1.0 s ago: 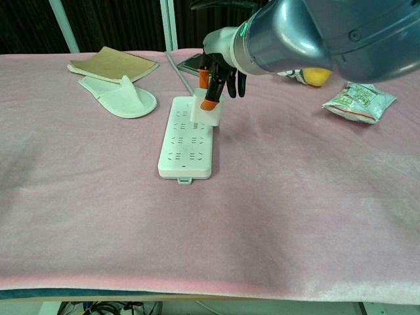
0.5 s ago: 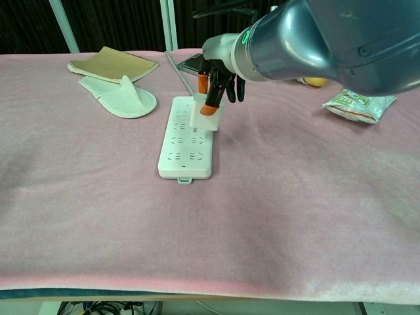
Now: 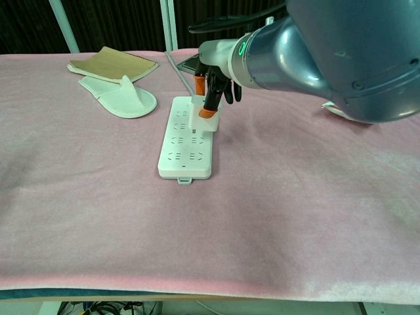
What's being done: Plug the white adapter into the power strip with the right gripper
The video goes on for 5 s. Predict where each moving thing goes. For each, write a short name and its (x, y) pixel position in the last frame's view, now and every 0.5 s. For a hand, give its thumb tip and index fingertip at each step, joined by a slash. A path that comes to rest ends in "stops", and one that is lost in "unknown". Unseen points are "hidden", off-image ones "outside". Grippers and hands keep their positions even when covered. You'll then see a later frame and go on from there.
white adapter: (205, 114) (209, 120) (206, 123) (205, 125) (202, 126) (199, 127) (199, 127) (196, 130) (194, 132) (192, 134) (190, 135)
white power strip: (186, 139) (186, 139) (186, 139) (186, 139) (186, 140) (185, 139) (185, 140) (183, 141) (181, 142) (179, 144) (177, 145)
five-fingered robot hand: (203, 116)/(201, 97) (208, 122)/(205, 104) (205, 125)/(203, 107) (204, 127)/(201, 109) (201, 129)/(197, 110) (198, 130)/(193, 110) (197, 132)/(193, 112) (194, 136)/(190, 115) (191, 141)/(187, 118) (189, 147)/(185, 121) (188, 151)/(183, 124)

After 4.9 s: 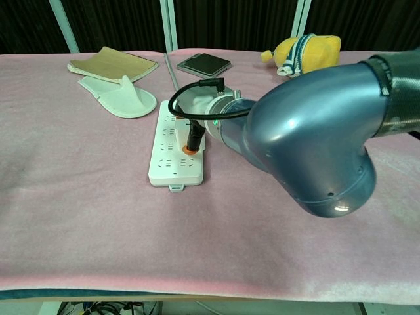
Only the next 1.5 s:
five-fingered robot hand: (188, 151)/(182, 123) (188, 152)/(183, 124) (189, 152)/(183, 125) (205, 135)/(196, 108)

